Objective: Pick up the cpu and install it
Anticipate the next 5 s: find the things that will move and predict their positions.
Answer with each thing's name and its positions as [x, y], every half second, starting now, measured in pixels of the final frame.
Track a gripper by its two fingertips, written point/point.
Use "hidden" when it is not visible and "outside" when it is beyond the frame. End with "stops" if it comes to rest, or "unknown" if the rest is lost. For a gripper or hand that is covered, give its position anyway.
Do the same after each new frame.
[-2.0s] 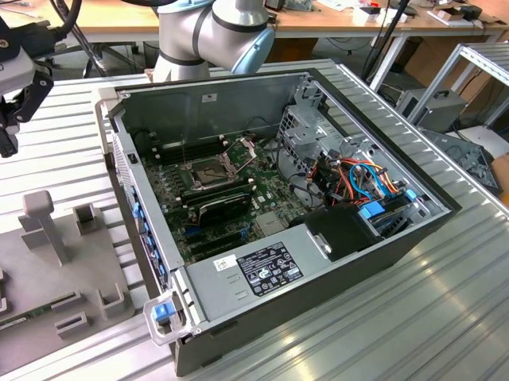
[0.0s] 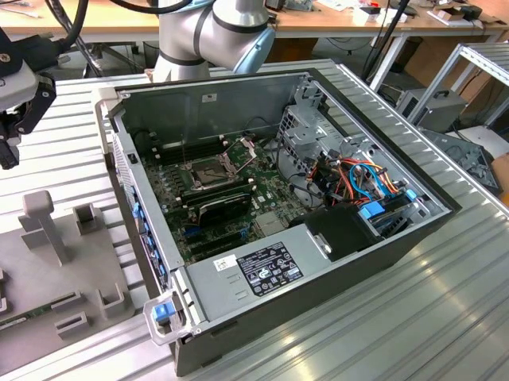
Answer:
gripper: [15, 163]/[14, 163] [15, 169]/[15, 169] [15, 169]/[15, 169] [13, 170]/[12, 170] [9, 170]/[9, 170] [4, 171]/[3, 171] outside outside outside outside outside

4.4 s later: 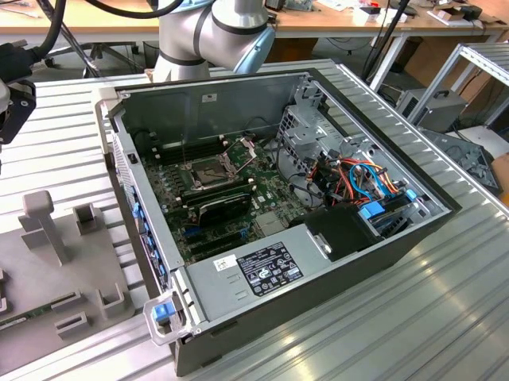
gripper: outside outside [1, 180]/[0, 180] outside outside outside outside outside outside stops

